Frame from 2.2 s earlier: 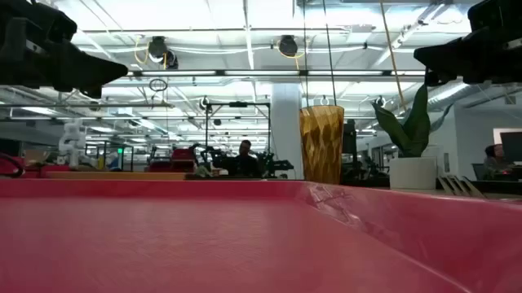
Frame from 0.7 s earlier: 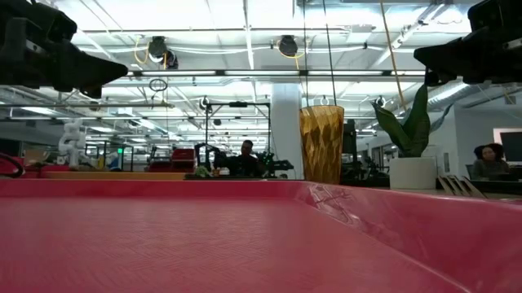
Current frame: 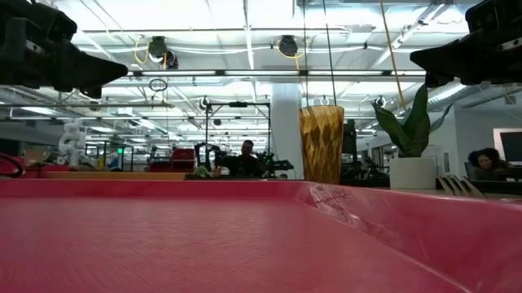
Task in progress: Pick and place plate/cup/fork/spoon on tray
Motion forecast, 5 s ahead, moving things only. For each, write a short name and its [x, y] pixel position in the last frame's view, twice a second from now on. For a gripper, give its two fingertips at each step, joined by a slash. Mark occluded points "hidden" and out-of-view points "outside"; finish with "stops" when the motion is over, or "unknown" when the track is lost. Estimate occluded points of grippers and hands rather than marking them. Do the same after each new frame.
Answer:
robot's left gripper: [126, 72]/[124, 71] [126, 72]/[124, 71] [126, 72]/[124, 71] [126, 70]/[124, 69] [126, 66]/[124, 65] [126, 65]/[124, 64] [126, 36]/[124, 33] outside [179, 7]/[179, 4] [191, 5]/[190, 3] [191, 4]/[190, 1]
robot's right gripper: [413, 59]/[413, 59] [413, 59]/[413, 59] [413, 47]/[413, 47] outside outside outside outside outside [318, 52]/[318, 52] [320, 71]/[319, 73] [323, 105]/[322, 105]

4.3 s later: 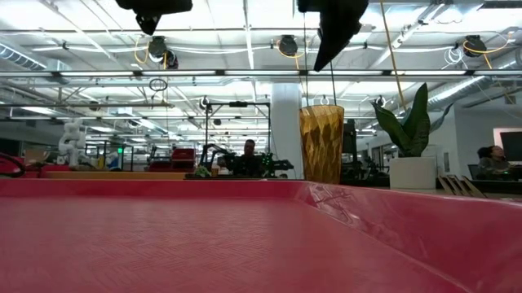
amber faceted cup: [321, 146] [325, 143] [330, 140] [331, 129] [308, 56] [285, 60] [283, 81] [281, 102] [277, 118] [269, 119] [269, 120]
robot's left gripper: [190, 6]/[189, 4] [191, 4]/[190, 1] [191, 4]/[190, 1] [191, 4]/[190, 1] [191, 3]/outside [192, 2]/outside outside outside outside outside [191, 3]/[190, 1]
robot's right gripper: [318, 69]/[318, 70] [323, 95]/[322, 96] [330, 118]/[329, 118] [332, 96]/[332, 96] outside [297, 12]/[297, 12] [279, 46]/[279, 46] [286, 54]/[285, 54] [280, 65]/[280, 66] [277, 59]/[276, 66] [275, 18]/[271, 34]

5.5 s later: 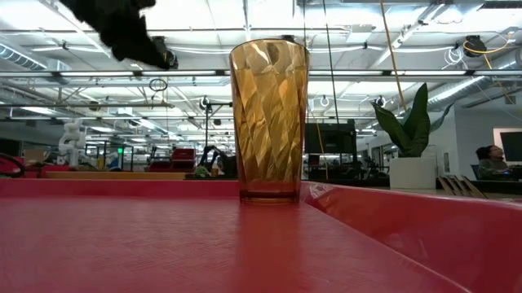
orange plate: [116, 177] [116, 177] [114, 177] [113, 169] [118, 133] [96, 91] [71, 90] [74, 105] [78, 136] [82, 165] [86, 188]
robot's left gripper: [168, 69]/[168, 68] [112, 147]/[112, 148] [107, 177]/[106, 183] [113, 181]/[113, 181] [129, 127]/[129, 127] outside outside outside outside outside outside

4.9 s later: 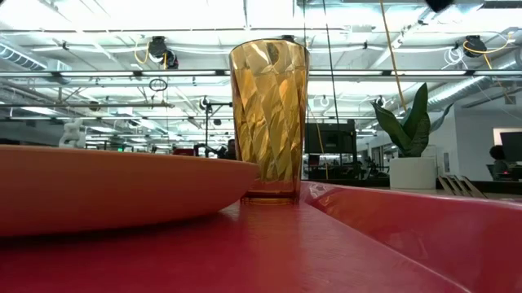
fork with pink handle: [488, 195] [488, 195] [488, 195] [487, 195] [480, 185] [468, 137] [461, 108] hidden [450, 195] [451, 194] [456, 190]
robot's left gripper: outside outside outside [7, 109]/outside [28, 108]/[6, 107] [52, 105]/[35, 105] [88, 24]/[74, 15] outside [160, 5]/outside [163, 8]/outside [165, 10]/[162, 2]
robot's right gripper: outside outside/[487, 91] outside/[487, 141] outside/[490, 196] outside/[517, 220] [510, 164]/[507, 164] [424, 64]/[424, 64] [433, 79]/[433, 80] [460, 157]/[441, 157] [457, 210]/[432, 204] [451, 205]/[449, 205]

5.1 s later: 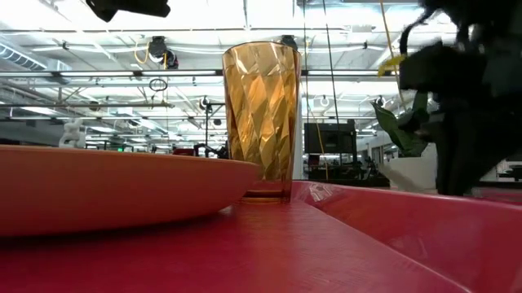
fork with pink handle: [457, 190] [452, 152] [432, 192] [432, 192] [432, 192] [436, 180] [457, 119] hidden hidden hidden [327, 2]
robot's left gripper: [167, 11]/[164, 3] [168, 13]/[165, 4] [168, 12]/[165, 4] [171, 4]/outside [170, 4]/outside [170, 3]/outside [170, 2]/outside outside outside outside outside
robot's right gripper: [449, 193]/[447, 193] [422, 127]/[422, 127] [432, 118]/[431, 118] [406, 100]/[397, 119] [388, 164]/[384, 167] [410, 209]/[408, 207] [418, 188]/[418, 188] outside outside outside outside

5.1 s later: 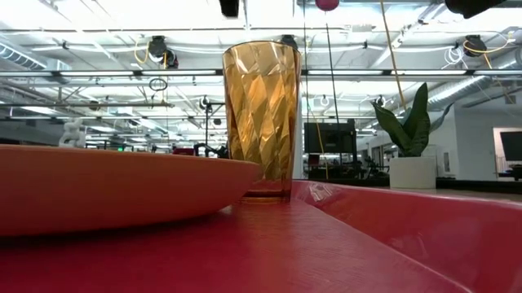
fork with pink handle: [327, 2] [325, 3] [282, 0] hidden hidden hidden hidden hidden hidden hidden hidden

